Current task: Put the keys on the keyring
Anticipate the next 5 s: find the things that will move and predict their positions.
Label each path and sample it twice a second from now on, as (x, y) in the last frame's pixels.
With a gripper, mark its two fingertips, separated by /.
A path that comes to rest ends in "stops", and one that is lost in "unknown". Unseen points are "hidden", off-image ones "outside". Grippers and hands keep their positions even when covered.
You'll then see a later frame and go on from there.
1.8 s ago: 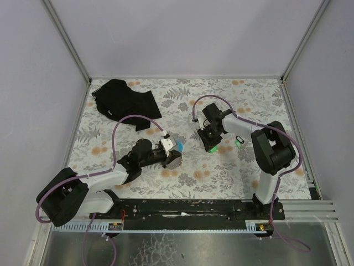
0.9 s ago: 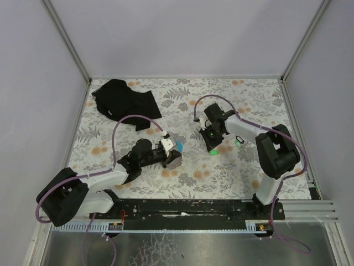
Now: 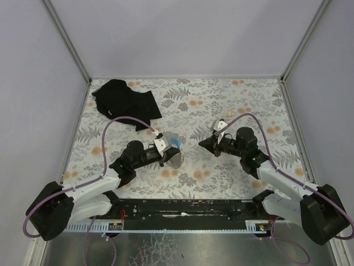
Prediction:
key with green tag: (201, 147) (197, 147) (194, 156) (192, 156) (191, 157) stops
robot's left gripper: (180, 150)/(180, 151) (181, 154)/(181, 155) (183, 158)/(183, 159) (184, 159)/(184, 159) stops
robot's right gripper: (199, 143)/(199, 143) (194, 145)/(194, 145) (192, 152)/(192, 152) (191, 154)/(191, 154) (190, 155)/(190, 155) stops

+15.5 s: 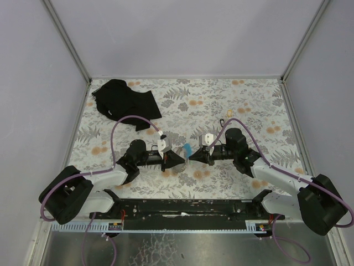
robot's left gripper: (185, 160)/(185, 161) (185, 160)/(185, 161) (185, 160)/(185, 161) (185, 161)/(185, 161) (185, 161)/(185, 161) (185, 159)/(185, 159) (185, 158)/(185, 159) (184, 157)/(184, 158) (184, 151)/(184, 152) (183, 154)/(183, 154) (183, 158)/(183, 158)

